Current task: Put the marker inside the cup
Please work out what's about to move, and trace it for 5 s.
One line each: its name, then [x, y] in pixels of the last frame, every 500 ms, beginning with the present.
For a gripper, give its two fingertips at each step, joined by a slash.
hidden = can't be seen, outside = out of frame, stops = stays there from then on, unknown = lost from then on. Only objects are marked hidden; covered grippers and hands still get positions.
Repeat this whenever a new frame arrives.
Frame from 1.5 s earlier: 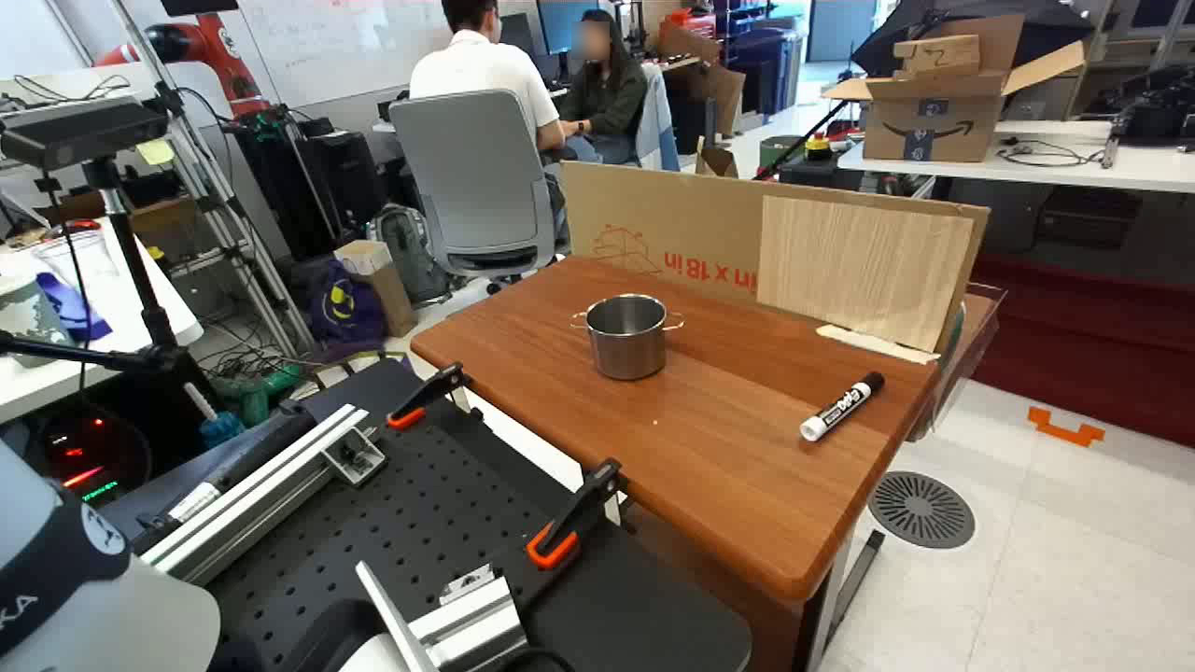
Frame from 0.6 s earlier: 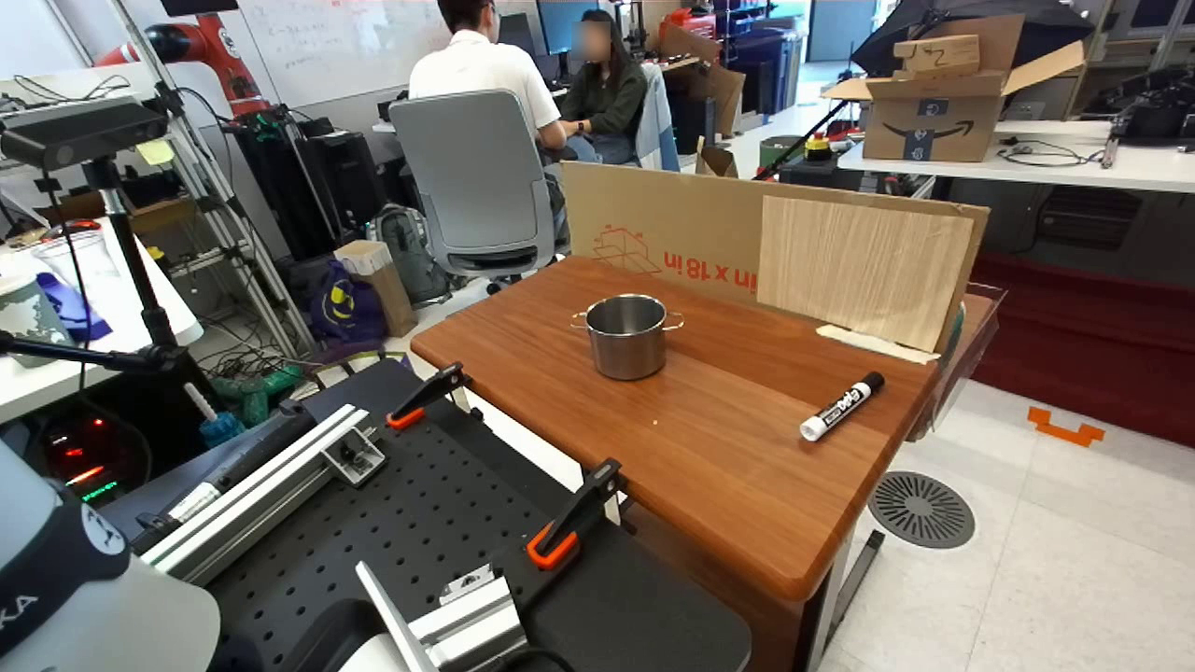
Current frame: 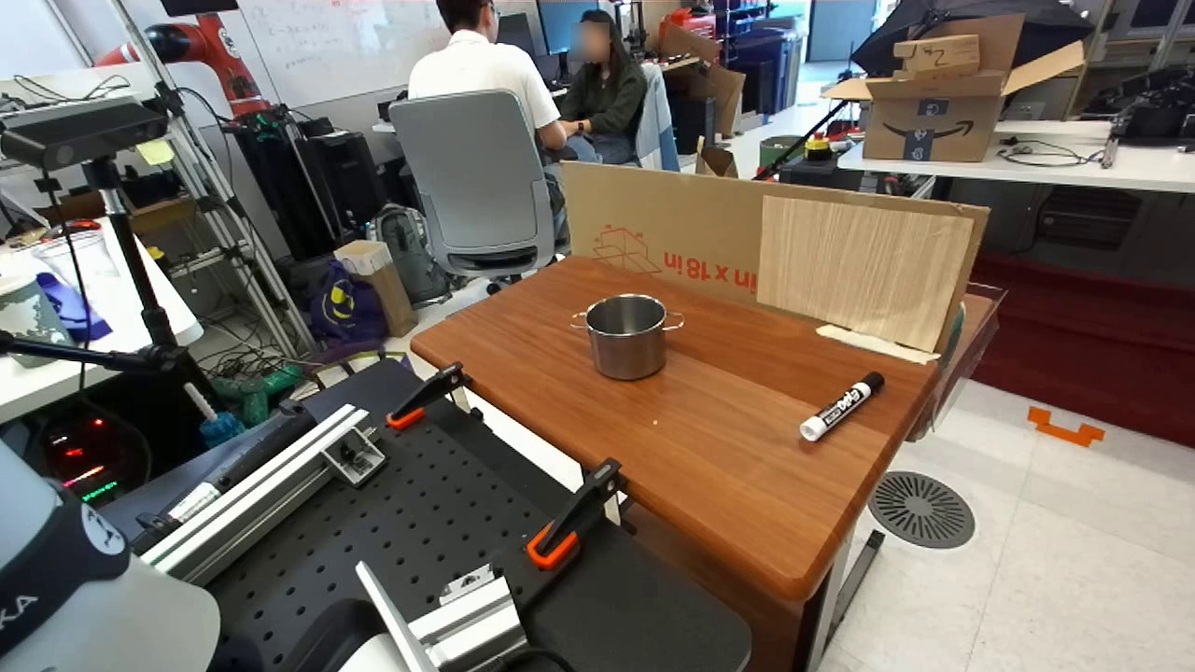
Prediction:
gripper: outside outside outside outside outside [611, 25]/[571, 28] [701, 98]/[651, 92] [801, 189]/[736, 174] [872, 265]/[795, 243] [888, 335]/[812, 307] [917, 379]/[838, 345]

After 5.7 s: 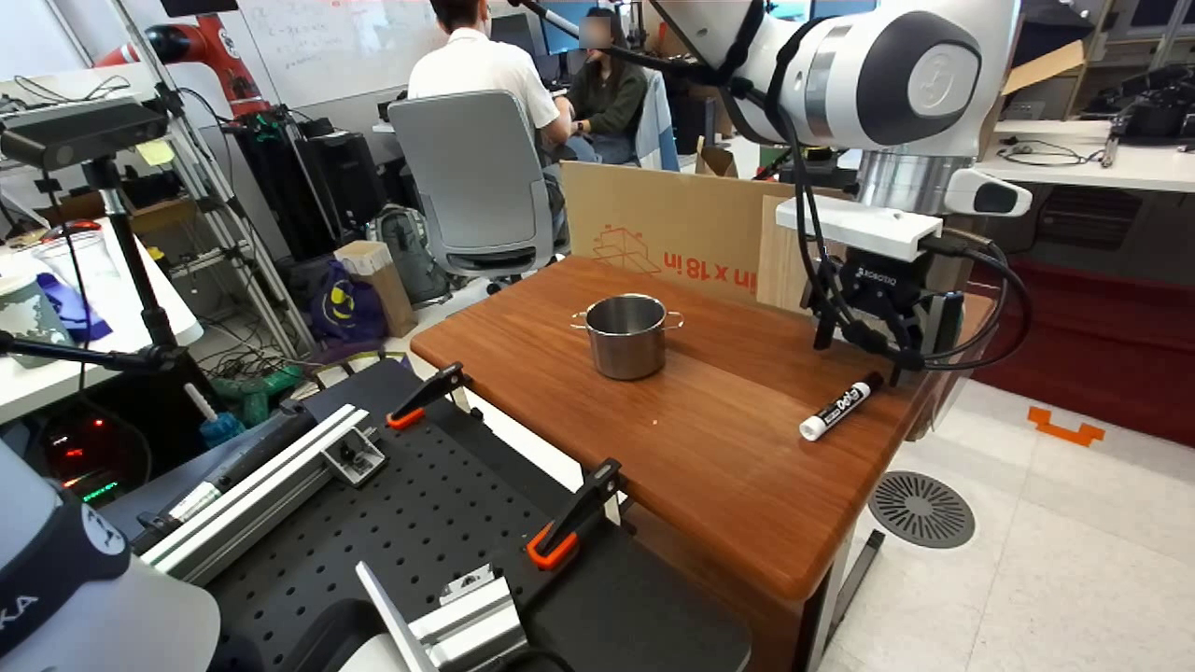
black and white marker: [842, 405] [828, 398] [814, 390] [817, 372] [831, 315] [813, 286] [781, 273] [747, 262] [712, 252] [681, 253] [667, 259]
gripper: [896, 384]/[825, 352] [872, 377]/[839, 362] [859, 366]/[849, 361] [866, 347]/[858, 344] [882, 274]/[874, 271] [862, 240]/[854, 237] [812, 224]/[805, 222] [775, 209]/[768, 207] [740, 197]/[733, 196] [702, 196]/[696, 194] [689, 201]/[682, 200]

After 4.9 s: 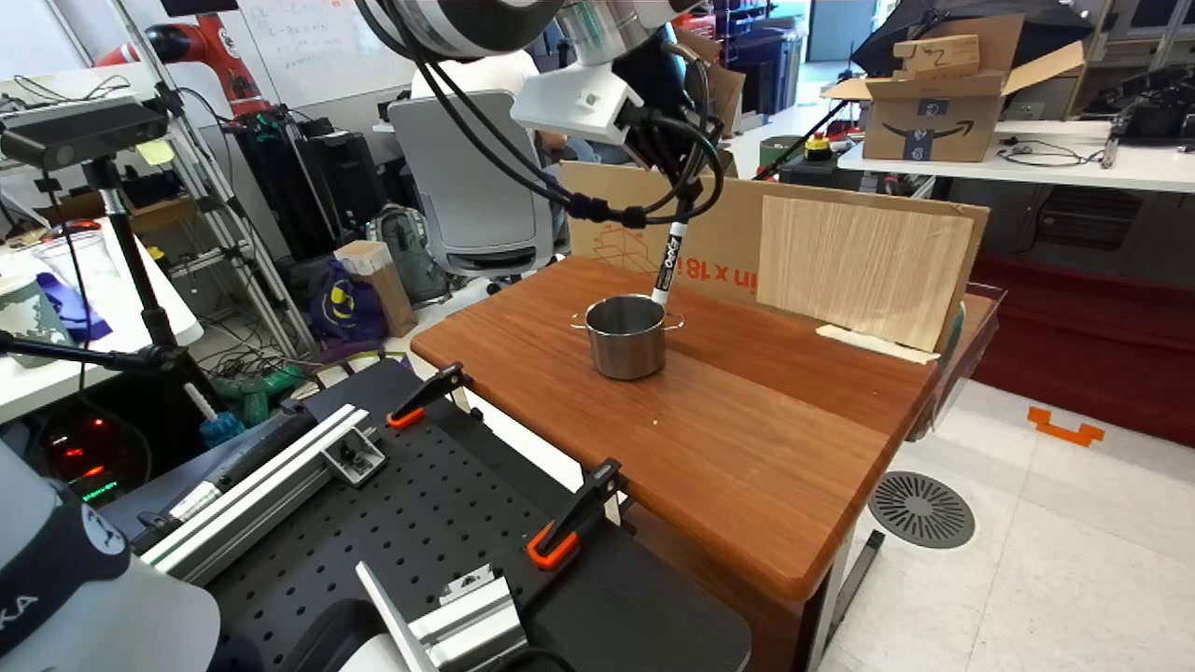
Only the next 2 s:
black and white marker: [670, 252] [656, 277] [656, 295] [647, 314] [644, 323]
gripper: [694, 195]/[687, 194] [675, 219]/[669, 218] [681, 235]/[674, 234] [687, 243]/[660, 239] [703, 238]/[645, 232]

